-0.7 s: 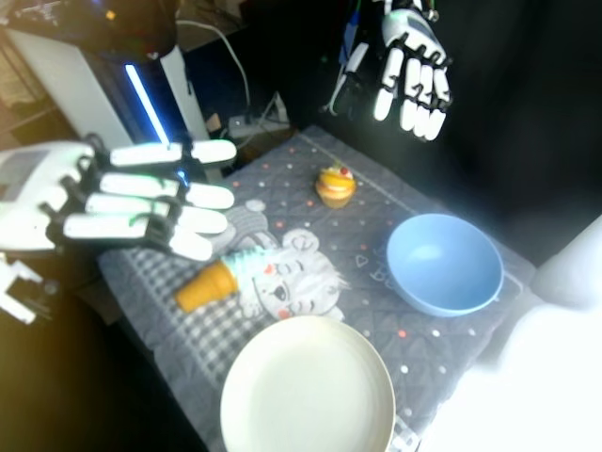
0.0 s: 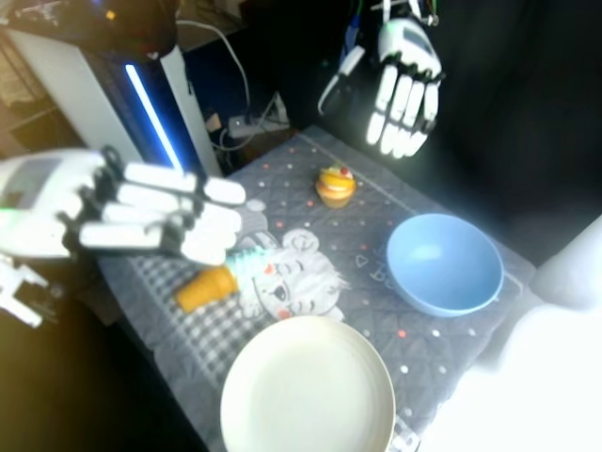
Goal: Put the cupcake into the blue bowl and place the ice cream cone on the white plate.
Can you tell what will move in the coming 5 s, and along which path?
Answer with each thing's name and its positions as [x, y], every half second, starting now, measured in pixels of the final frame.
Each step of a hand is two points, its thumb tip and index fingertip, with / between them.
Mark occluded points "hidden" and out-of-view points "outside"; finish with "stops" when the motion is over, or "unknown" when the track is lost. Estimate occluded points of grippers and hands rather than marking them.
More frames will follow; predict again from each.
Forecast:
yellow frosted cupcake: [336, 186] [336, 186] [336, 186] [336, 186] [336, 186] [336, 185] [337, 181] [339, 178] [369, 162] [412, 165] [447, 208]
mint ice cream cone: [224, 278] [224, 278] [224, 278] [224, 278] [224, 278] [223, 277] [223, 274] [224, 270] [238, 267] [268, 287] [299, 332]
left robot hand: [192, 207]/[244, 195] [212, 227]/[270, 227] [226, 241]/[287, 250] [221, 245]/[279, 257] [215, 250]/[270, 265] [216, 256]/[259, 269] [216, 257]/[255, 269] [216, 254]/[256, 268] [225, 250]/[265, 270] [250, 271]/[294, 299] [278, 316]/[331, 354]
right robot hand: [321, 111]/[372, 142] [322, 134]/[363, 179] [323, 151]/[358, 206] [320, 152]/[356, 208] [312, 150]/[344, 208] [317, 159]/[330, 203] [322, 166]/[328, 197] [323, 166]/[330, 193] [348, 150]/[361, 176] [384, 157]/[409, 180] [413, 200]/[449, 228]

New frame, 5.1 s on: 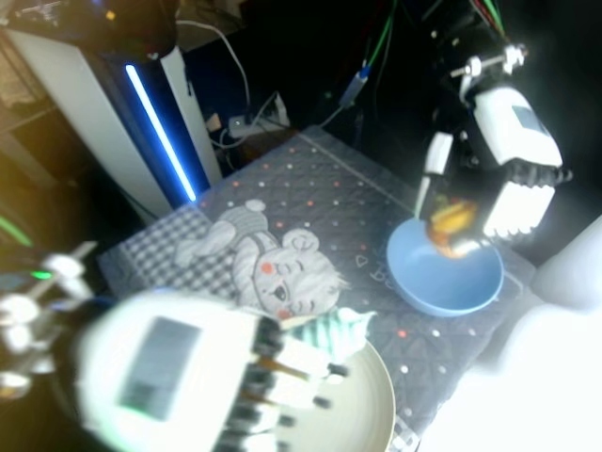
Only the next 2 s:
yellow frosted cupcake: [453, 227] [463, 241] [458, 245] [448, 254] [437, 264]
mint ice cream cone: [307, 349] [317, 369] [318, 367] [328, 356] [338, 345]
left robot hand: [285, 333]/[340, 376] [296, 352]/[354, 402] [298, 351]/[357, 400] [293, 329]/[370, 385] [287, 307]/[384, 370]
right robot hand: [418, 218]/[456, 249] [428, 234]/[465, 265] [425, 239]/[462, 269] [418, 228]/[468, 268] [411, 216]/[474, 266]

